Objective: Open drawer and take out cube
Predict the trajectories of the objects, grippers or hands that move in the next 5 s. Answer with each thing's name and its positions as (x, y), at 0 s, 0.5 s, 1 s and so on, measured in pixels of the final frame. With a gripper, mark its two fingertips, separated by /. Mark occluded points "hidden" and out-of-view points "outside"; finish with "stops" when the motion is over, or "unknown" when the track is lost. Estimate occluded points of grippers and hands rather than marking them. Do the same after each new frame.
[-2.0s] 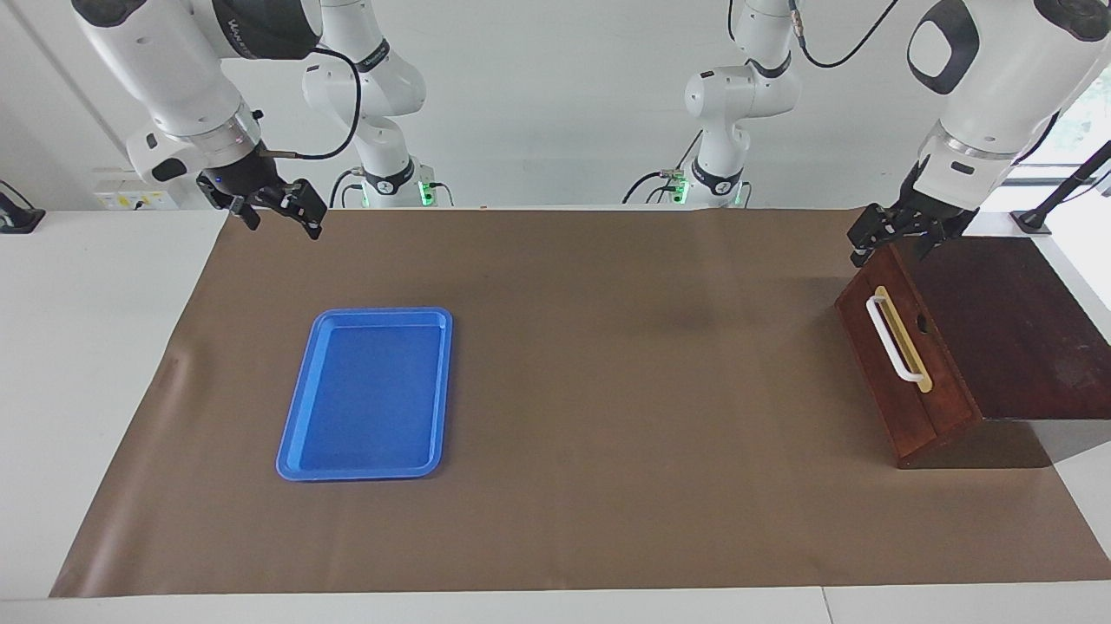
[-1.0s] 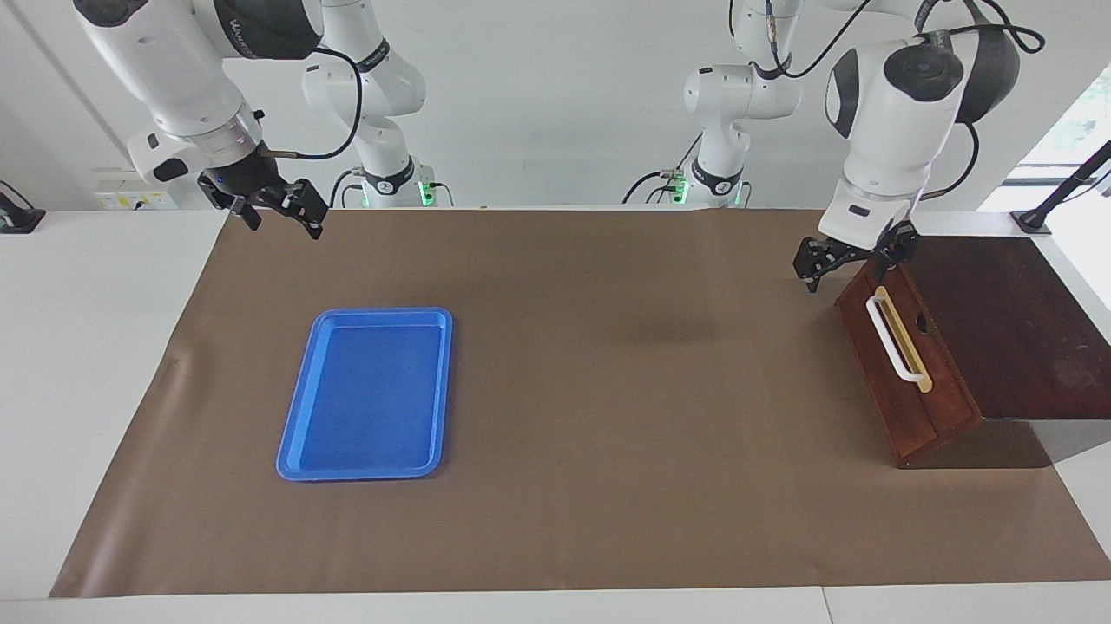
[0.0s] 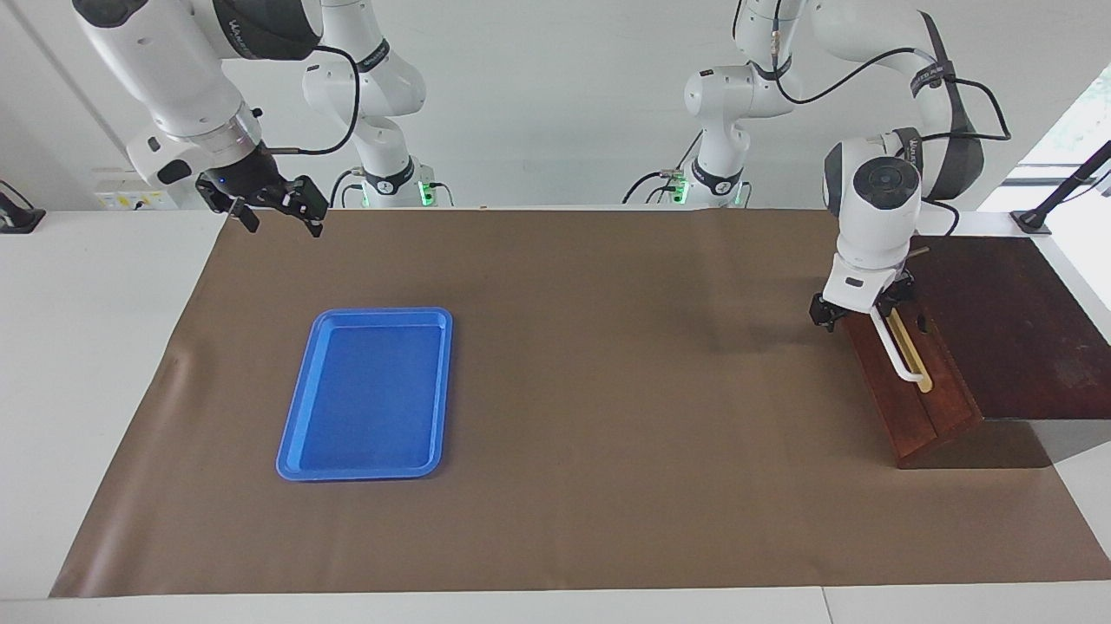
yellow cube: hidden hidden hidden (919, 333) (866, 336) (856, 338) stops
wooden drawer with white handle: (960, 348) (960, 348) (960, 348) (942, 348) (890, 350) (878, 350) stops
robot's left gripper: (833, 328)/(884, 313) (834, 338)/(885, 324) (831, 344)/(883, 330) (799, 347)/(852, 336) (755, 346)/(807, 338) (722, 341)/(773, 333) (746, 332)/(795, 312) (872, 319)/(889, 280) (893, 331)/(873, 288) (889, 352)/(862, 310) (881, 362)/(855, 321)
robot's right gripper: (258, 228)/(316, 232) (250, 232)/(310, 232) (269, 241)/(314, 262) (338, 267)/(363, 304) (414, 295)/(426, 339) (451, 290)/(455, 337) (496, 294)/(505, 341) (505, 301)/(516, 348) stops

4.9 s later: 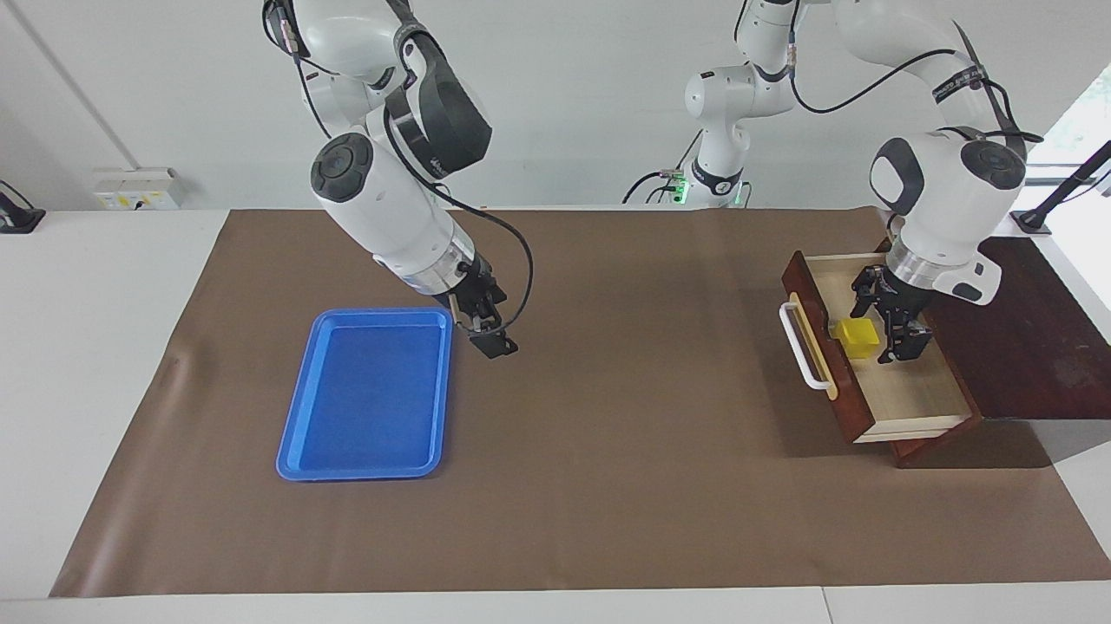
yellow cube: (856, 338) (857, 338) (870, 330) (871, 308) (763, 307) (687, 298) (653, 302) (637, 306) stops
robot's left gripper: (884, 361)/(858, 320) (871, 358)/(855, 332) (883, 353)/(868, 329) (877, 322)/(862, 295) (780, 324)/(765, 298) (705, 313)/(690, 289) (656, 317)/(640, 294) stops
robot's right gripper: (501, 303)/(511, 349) (500, 303)/(510, 350) (500, 303)/(509, 350) (500, 304)/(509, 351) (501, 305)/(510, 352) (502, 306)/(512, 353) (515, 303)/(529, 348) (518, 307)/(533, 350) (535, 328)/(551, 372) (563, 321)/(584, 362) (570, 304)/(596, 347)

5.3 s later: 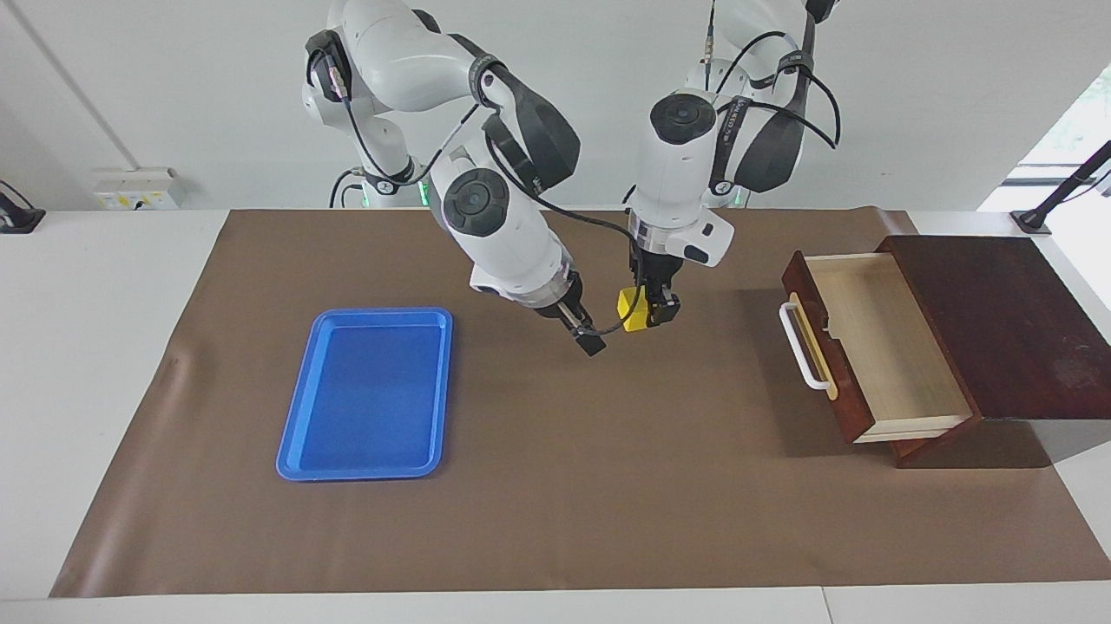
robot's left gripper: (653, 324)/(642, 300) (653, 324)/(642, 300) (653, 324)/(642, 300) (653, 324)/(642, 300) (652, 324)/(642, 300) (652, 324)/(642, 300) (653, 325)/(643, 301) (657, 327)/(646, 303) (658, 328)/(646, 302) (663, 332)/(644, 291) (734, 349)/(707, 307)
robot's right gripper: (568, 302)/(595, 344) (551, 296)/(576, 339) (565, 288)/(591, 330) (594, 287)/(616, 330) (618, 285)/(637, 328) (620, 293)/(637, 337) (623, 298)/(637, 336) stops

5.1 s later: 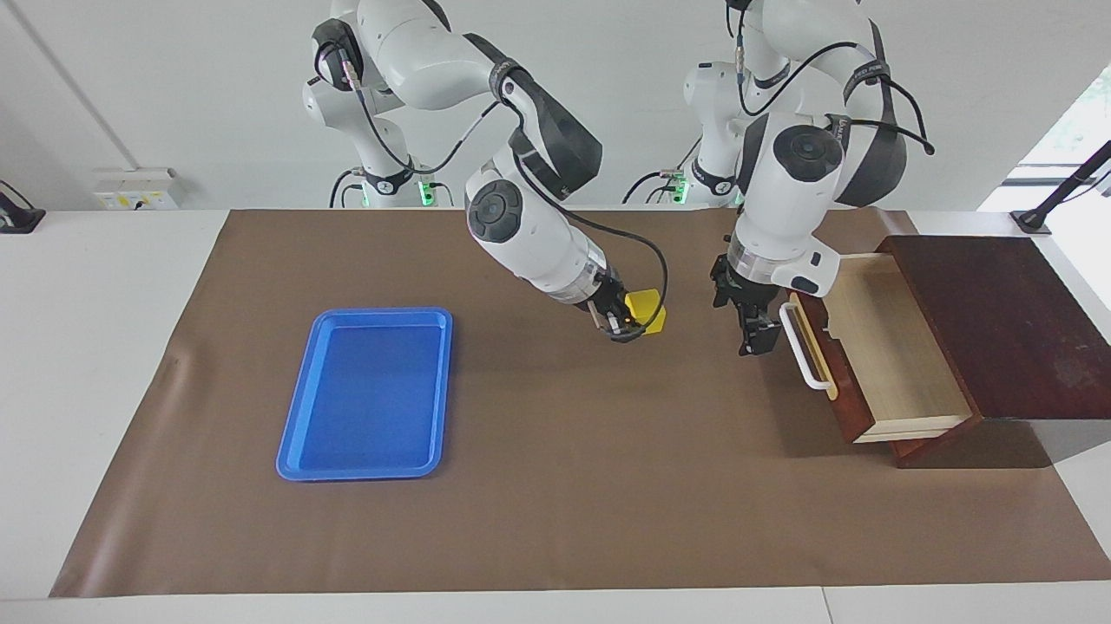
yellow cube: (644, 312) (515, 352) (433, 374) (387, 382) (370, 380) (362, 381) stops
wooden drawer with white handle: (878, 350) (878, 350) (886, 348) (918, 348) (950, 348) stops
robot's left gripper: (746, 352)/(722, 308) (774, 350)/(755, 306) (836, 360)/(818, 315) (859, 357)/(843, 314) (922, 356)/(899, 314) (928, 353)/(904, 312) (926, 341)/(907, 298) (924, 296)/(921, 253) (886, 265)/(915, 233) (864, 256)/(910, 239) (854, 244)/(905, 238)
robot's right gripper: (628, 305)/(638, 332) (506, 342)/(511, 374) (402, 368)/(402, 399) (381, 370)/(382, 398) (366, 372)/(365, 399) (360, 371)/(357, 398) (359, 370)/(355, 397) (361, 368)/(356, 399) (352, 338)/(347, 384) (323, 289)/(335, 330) (266, 223)/(316, 236)

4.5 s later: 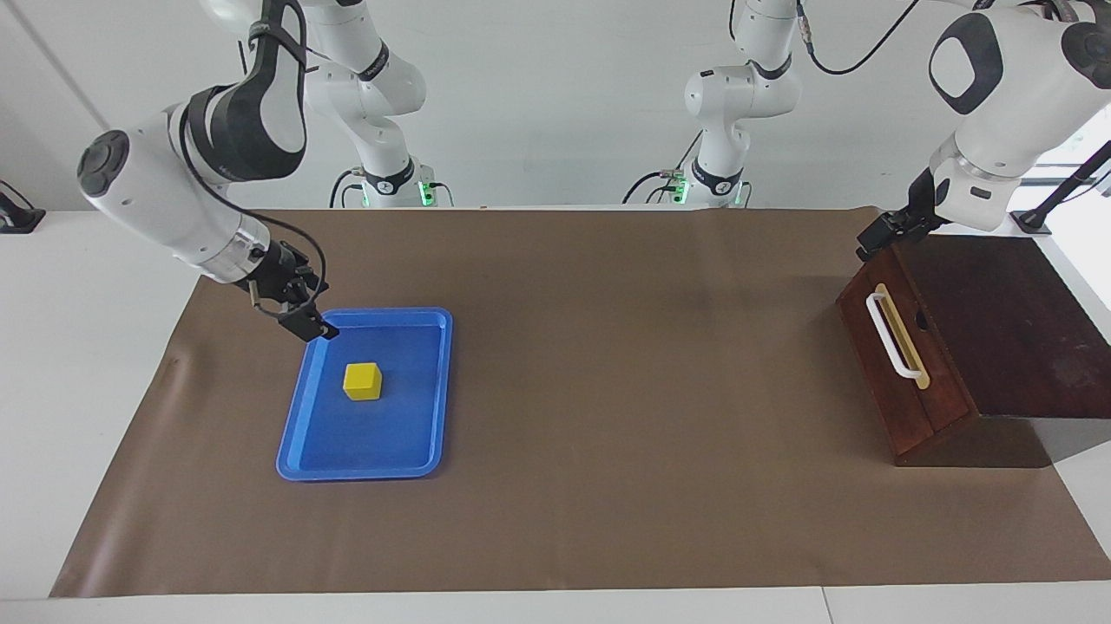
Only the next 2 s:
robot's left gripper: (865, 256)/(911, 239) (855, 245)/(906, 239) (847, 224)/(899, 220) stops
robot's right gripper: (324, 291)/(334, 333) (270, 224)/(318, 239) (242, 230)/(301, 234) stops

